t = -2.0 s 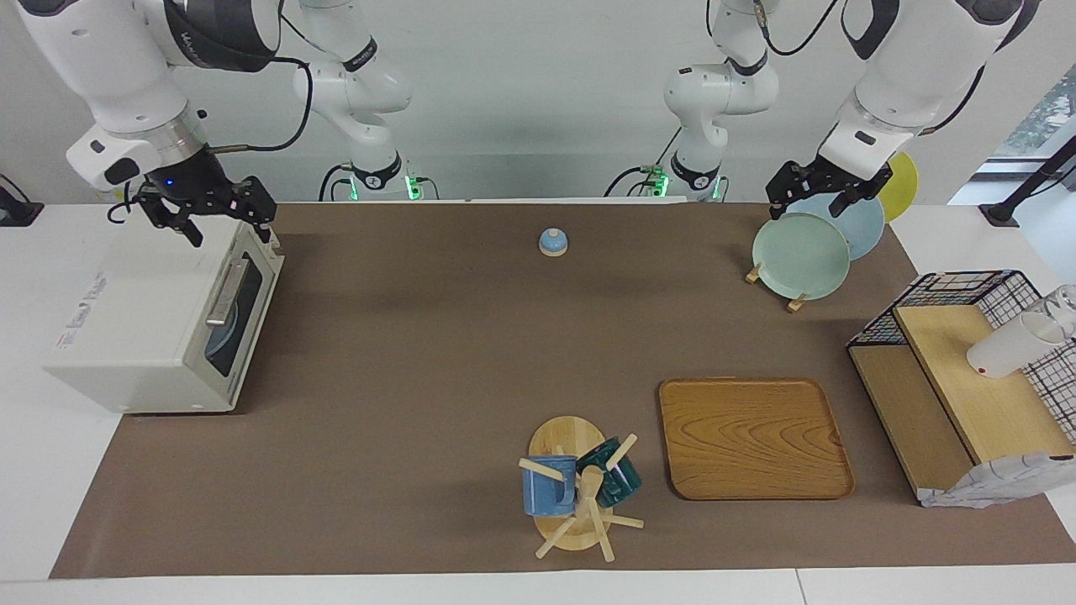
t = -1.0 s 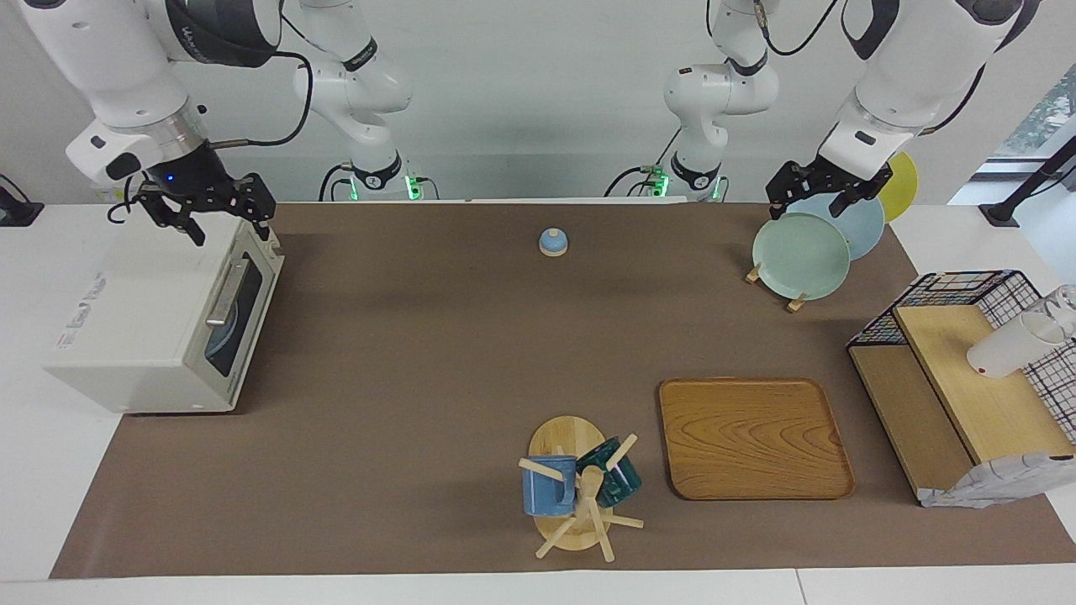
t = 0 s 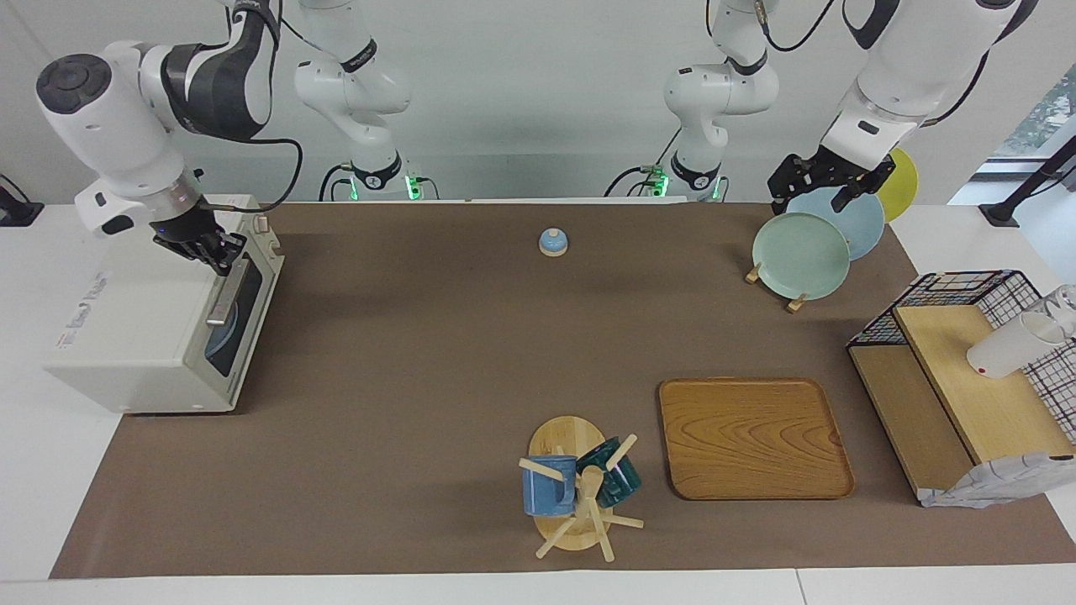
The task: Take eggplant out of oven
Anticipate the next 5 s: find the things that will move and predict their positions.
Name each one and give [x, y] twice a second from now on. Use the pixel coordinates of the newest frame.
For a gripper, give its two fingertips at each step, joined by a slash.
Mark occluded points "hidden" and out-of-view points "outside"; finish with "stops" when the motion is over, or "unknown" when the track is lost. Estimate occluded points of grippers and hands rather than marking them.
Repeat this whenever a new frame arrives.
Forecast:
toaster oven door: [240, 319] [240, 319] [241, 319] [244, 319] [254, 321] [281, 332] [292, 339] stops
robot's right gripper: [224, 271]/[224, 271] [224, 283]/[224, 283] [228, 286]/[228, 286] [236, 288]/[236, 288] [283, 301]/[284, 301] [327, 333]/[327, 333] [341, 351]/[341, 351] [365, 353]/[365, 353] [326, 335]/[344, 338] [257, 309]/[301, 315] [266, 321]/[300, 326]

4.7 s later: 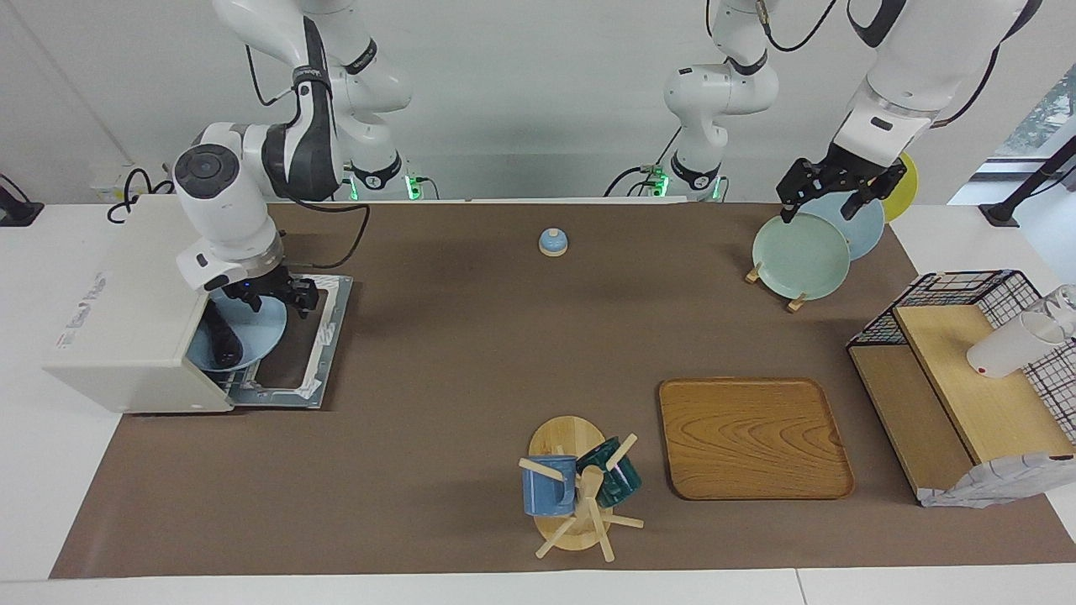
light blue plate: [234, 328] [234, 328] [242, 325] [280, 316] [370, 302] [445, 305] [510, 311] [545, 324] [553, 329] stops
dark purple eggplant: [222, 334] [222, 334] [227, 330] [262, 318] [351, 305] [428, 309] [495, 314] [535, 324] stops
robot's left gripper: [791, 218]/[847, 214] [792, 218]/[847, 214] [791, 218]/[847, 214] [793, 220]/[848, 216] [793, 220]/[849, 216] [794, 220]/[850, 217] [796, 223]/[852, 219] [795, 223]/[851, 220] [794, 223]/[850, 220] [762, 230]/[817, 230] [652, 258]/[703, 260]
robot's right gripper: [262, 314]/[302, 319] [269, 323]/[298, 327] [285, 321]/[287, 321] [351, 304]/[353, 304] [425, 295]/[426, 295] [523, 290]/[524, 290] [573, 309]/[574, 309] [590, 321]/[600, 320] [551, 311]/[568, 310] [432, 318]/[432, 318] [353, 338]/[353, 338]

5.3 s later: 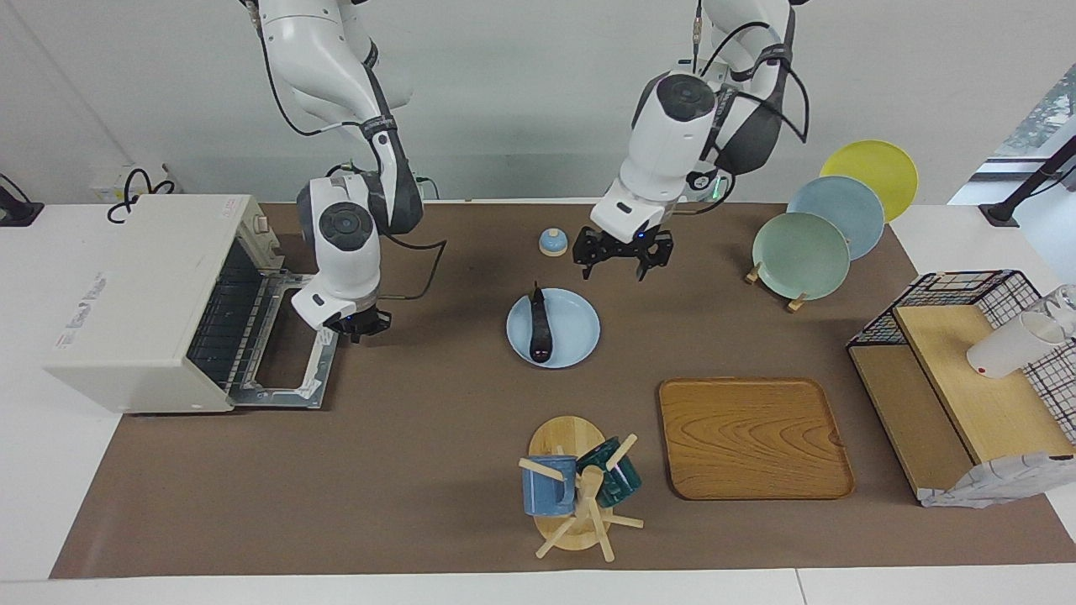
toaster oven door: [293, 341] [293, 341] [293, 341] [293, 340] [284, 335] [266, 324] [242, 319] stops
dark purple eggplant: [540, 328] [540, 328] [540, 328] [540, 328] [543, 331] [550, 338] [685, 374] [755, 410] [756, 440] stops
robot's left gripper: [586, 278]/[635, 279] [525, 302]/[569, 302] [512, 313]/[554, 312] [516, 320]/[554, 319] [531, 326]/[545, 325] [554, 332]/[568, 331] [660, 358]/[675, 356] [748, 403]/[762, 402] [742, 425]/[757, 425] [739, 427]/[756, 426] [733, 421]/[779, 419]
robot's right gripper: [355, 340]/[355, 340] [346, 342]/[347, 342] [342, 342]/[343, 342] [340, 342]/[341, 342] [330, 329]/[330, 329] [266, 299]/[266, 299] [224, 281]/[225, 281] [230, 247]/[231, 247] [226, 243]/[258, 240] [203, 239]/[266, 234] [218, 233]/[280, 231]

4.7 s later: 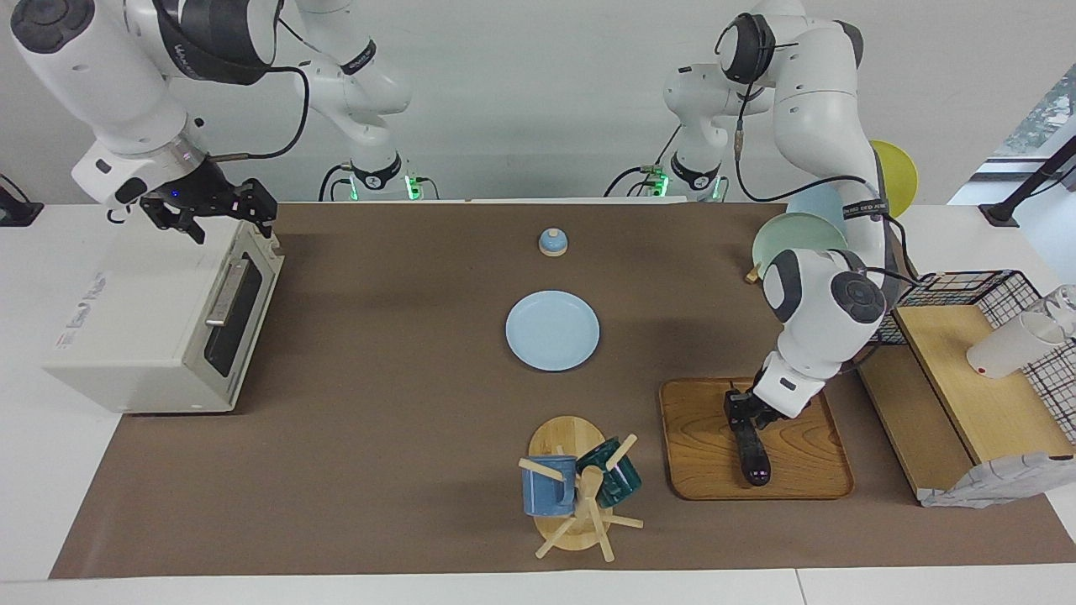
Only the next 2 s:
robot's left gripper: [734, 426]/[764, 425] [743, 412]/[790, 410] [766, 355]/[818, 353] [775, 263]/[829, 261] [758, 228]/[809, 224]

